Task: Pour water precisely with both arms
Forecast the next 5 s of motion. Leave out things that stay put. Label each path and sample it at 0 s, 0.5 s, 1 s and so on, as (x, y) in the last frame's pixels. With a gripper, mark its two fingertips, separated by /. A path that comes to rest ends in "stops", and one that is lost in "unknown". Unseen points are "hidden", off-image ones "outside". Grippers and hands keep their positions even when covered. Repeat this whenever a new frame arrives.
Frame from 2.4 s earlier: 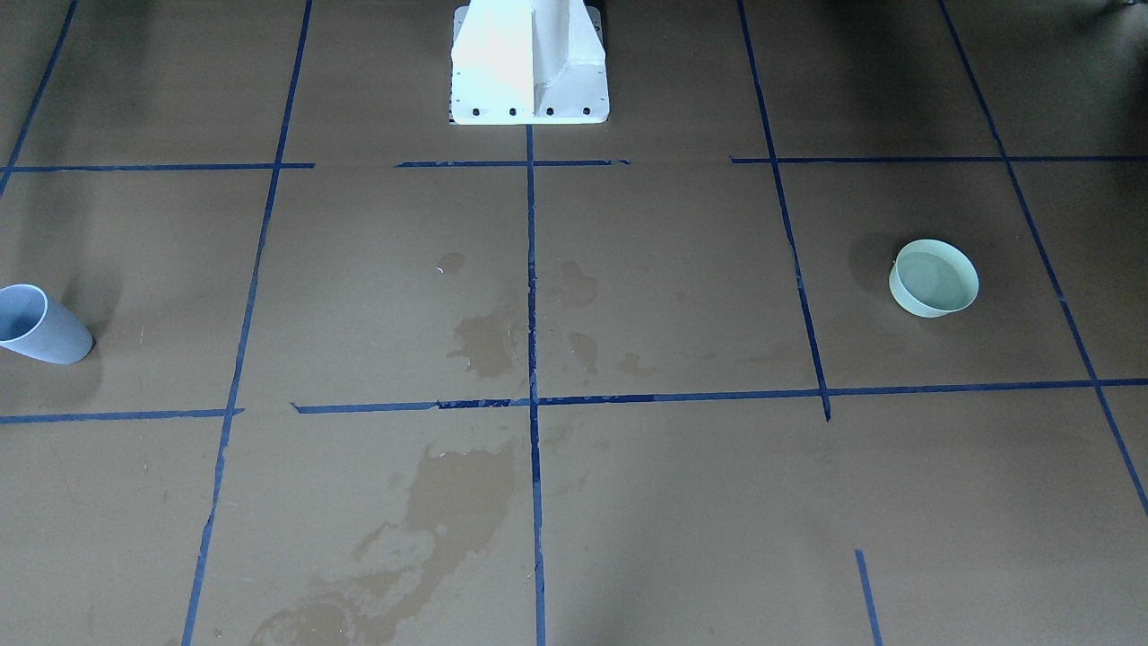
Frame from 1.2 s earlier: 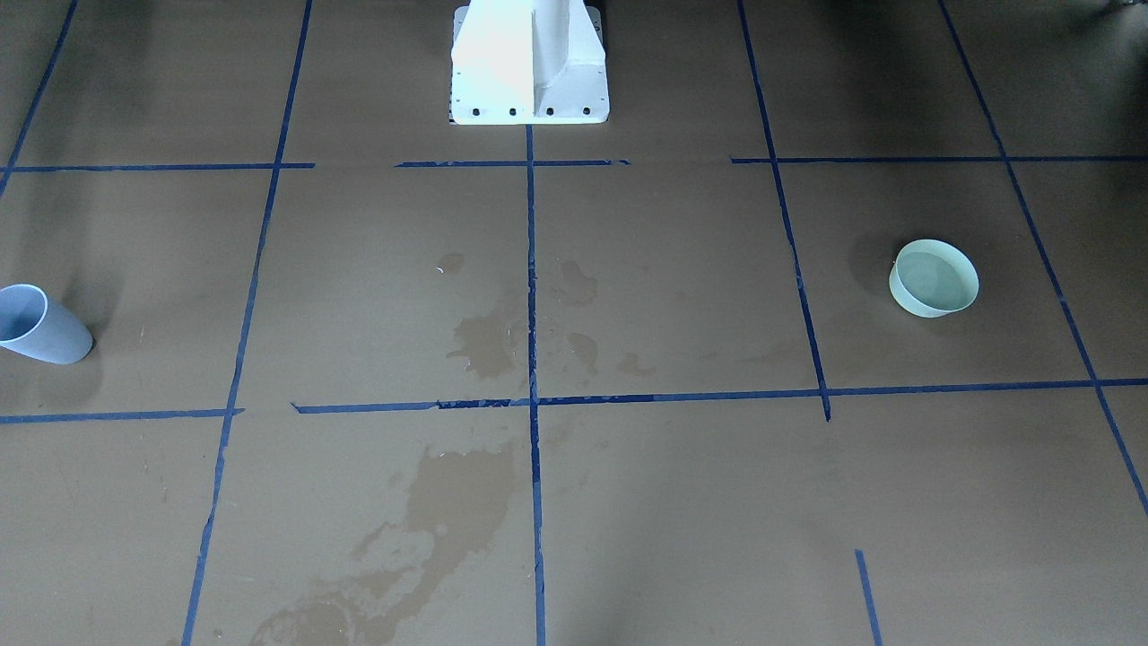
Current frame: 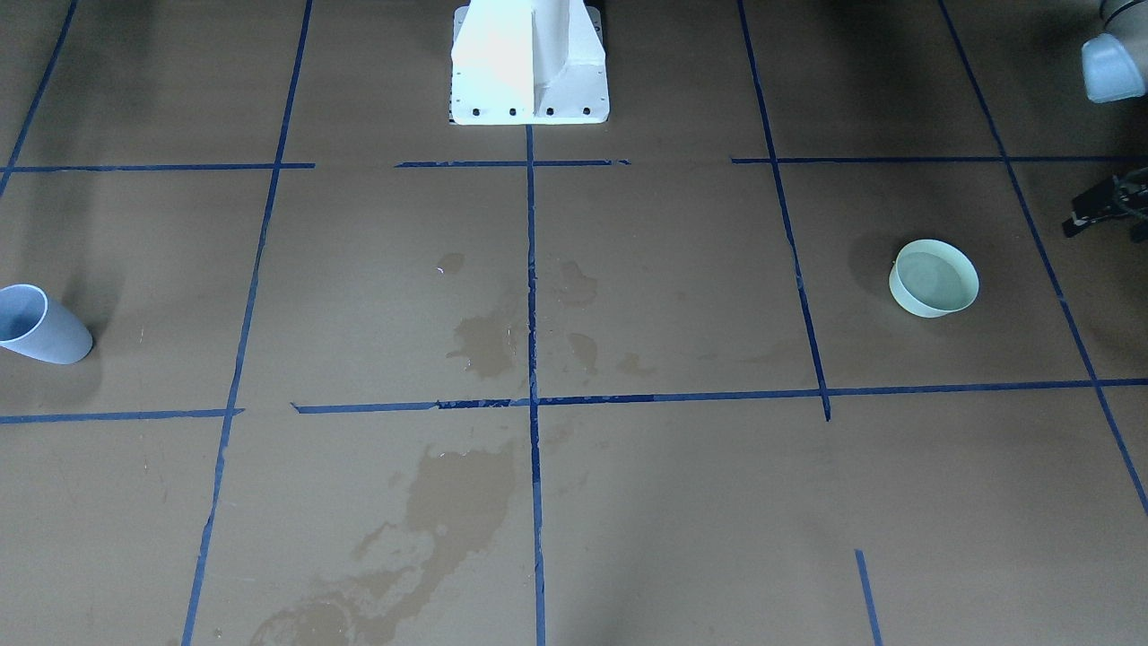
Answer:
pale green bowl: (933, 278) (933, 278) (933, 278) (933, 278) (924, 281) (895, 289) (815, 293) (701, 295) (605, 296) (577, 297) (548, 298)
robot's left gripper: (1136, 235)/(1073, 230) (1023, 259)/(967, 259) (999, 267)/(944, 266) (998, 270)/(948, 271) (976, 276)/(957, 276) (940, 286)/(939, 286) (847, 295)/(846, 295) (721, 290)/(719, 289) (642, 298)/(640, 298) (594, 301)/(593, 301) (578, 300)/(577, 300)

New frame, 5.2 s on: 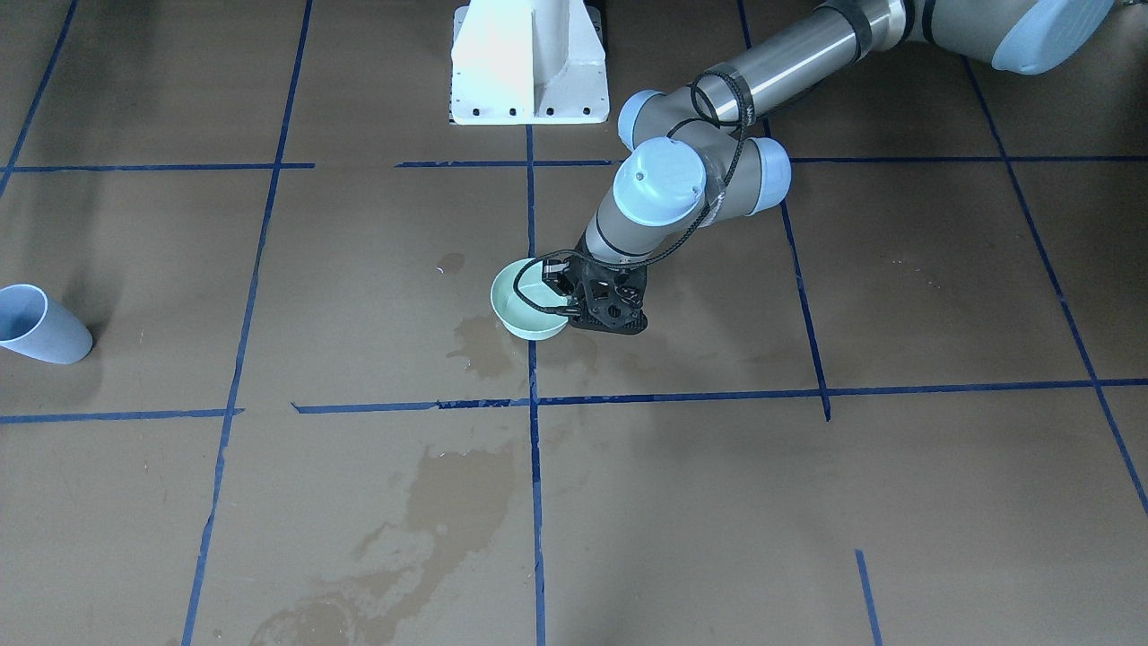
robot's left gripper: (575, 301)/(573, 301) (587, 304)/(554, 298) (607, 299)/(546, 289) (639, 291)/(577, 281) (652, 285)/(589, 275) (659, 287)/(595, 275) (660, 285)/(597, 274) (669, 288)/(605, 278) (676, 291)/(612, 282) (683, 296)/(619, 287) (685, 297)/(621, 288)
robot's right gripper: outside outside outside (1, 225)/outside outside outside outside outside (3, 240)/outside (53, 246)/outside (40, 261)/outside

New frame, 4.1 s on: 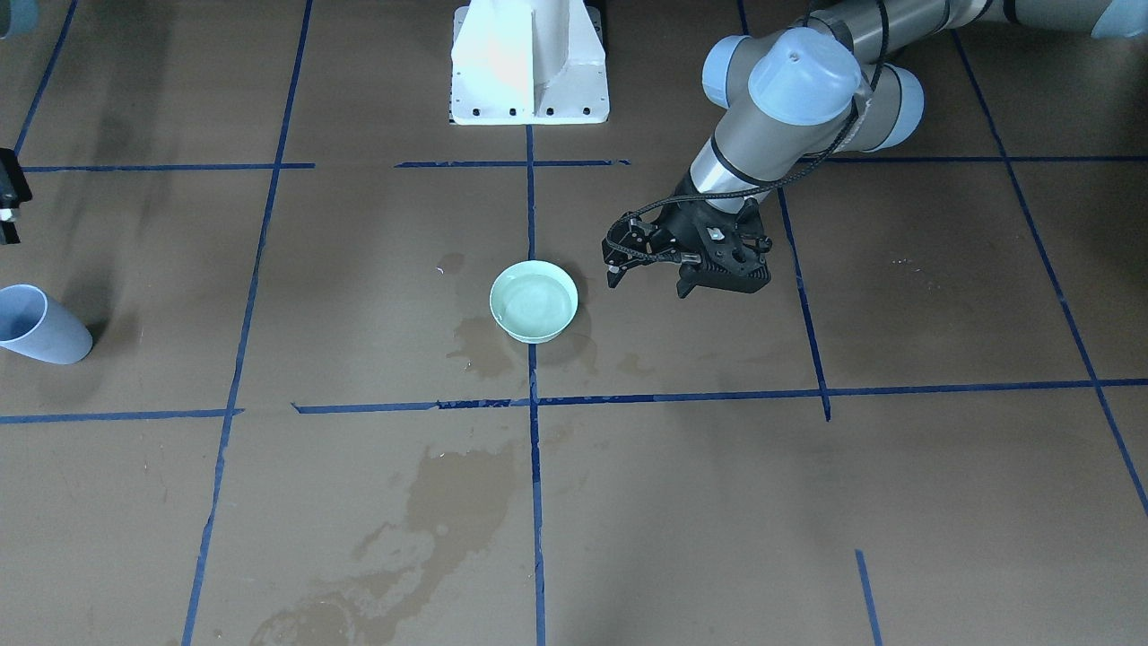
robot's right gripper: (10, 243)/outside (52, 246)/outside (42, 263)/outside (55, 273)/outside (76, 283)/(3, 287) (88, 293)/(16, 298) (93, 302)/(21, 308) (72, 314)/outside (70, 322)/outside (82, 332)/(10, 335) (76, 338)/(3, 341)

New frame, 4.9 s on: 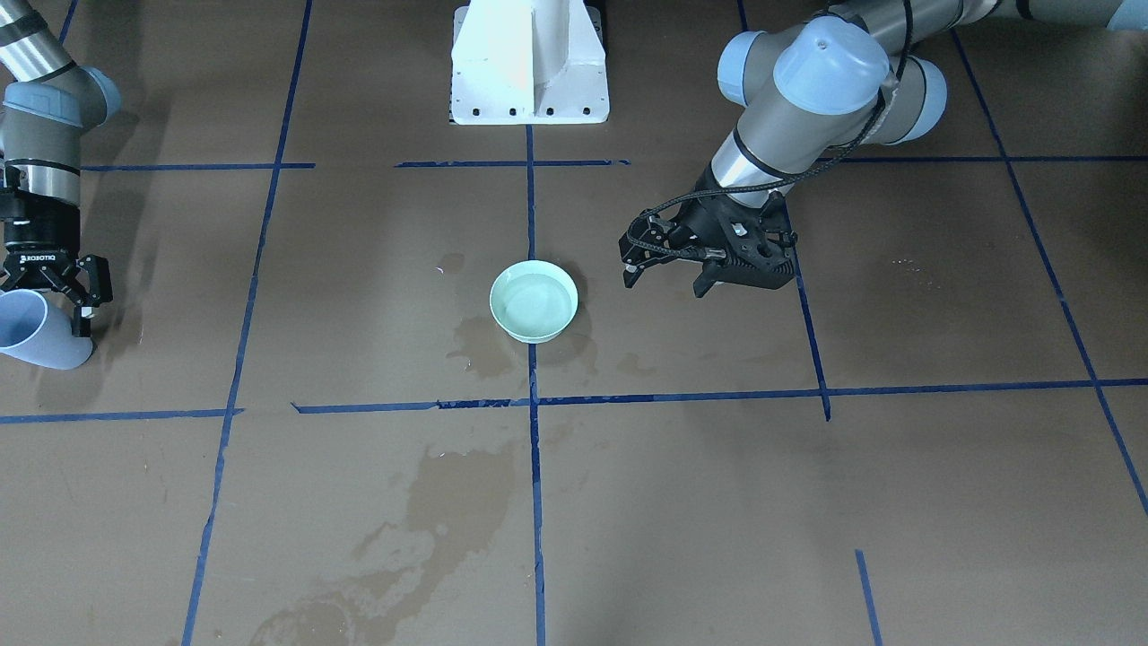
light blue cup: (39, 330) (42, 334) (45, 337) (115, 353) (199, 360) (316, 343) (386, 323) (422, 302) (450, 286) stops
robot's right gripper: (78, 337)/(5, 340) (77, 342)/(7, 346) (83, 351)/(21, 356) (139, 370)/(73, 380) (252, 376)/(184, 390) (390, 353)/(327, 369) (449, 298)/(392, 312) (464, 298)/(410, 305) (477, 299)/(429, 303) (469, 303)/(431, 302) (466, 302)/(439, 299)

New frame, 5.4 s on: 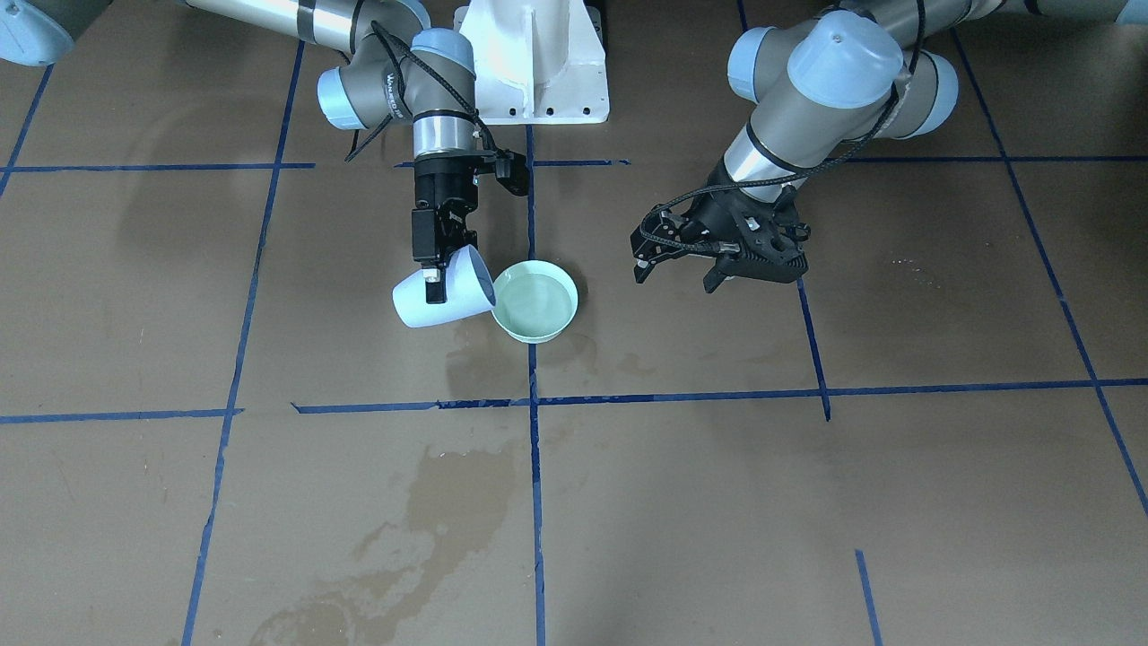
light blue cup: (445, 289) (446, 287) (446, 286) (449, 281) (454, 273) (452, 269) (450, 265) (421, 262) (303, 264) (185, 266) (117, 271)
robot's right gripper: (461, 303)/(441, 298) (454, 303)/(442, 297) (454, 301)/(449, 294) (457, 293)/(462, 282) (452, 290)/(467, 278) (465, 285)/(467, 271) (480, 284)/(450, 273) (468, 280)/(416, 279) (378, 294)/(317, 297) (235, 291)/(170, 294) (148, 286)/(82, 288)

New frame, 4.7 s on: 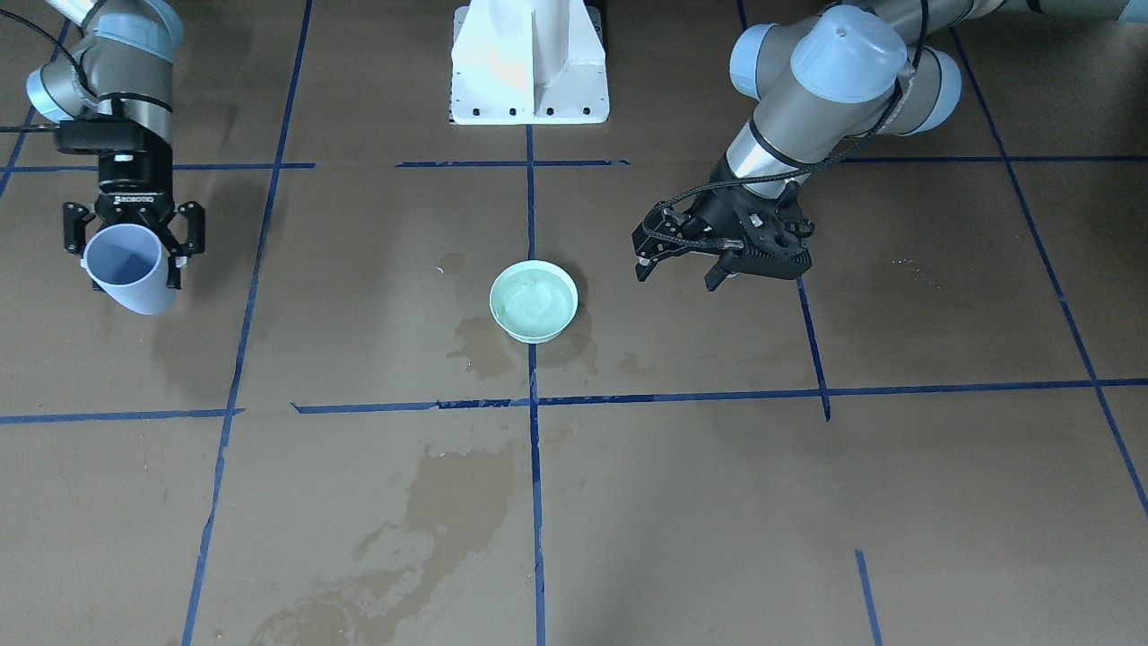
light blue cup: (129, 267) (105, 273) (81, 279) (64, 284) stops
robot's right gripper: (183, 287)/(116, 290) (130, 288)/(67, 291) (114, 295)/(54, 299) (102, 302)/(45, 305) (99, 304)/(43, 306) (103, 300)/(37, 303) (100, 295)/(33, 299) (93, 282)/(28, 290) (105, 269)/(44, 281) (96, 256)/(35, 269) (94, 238)/(34, 252)

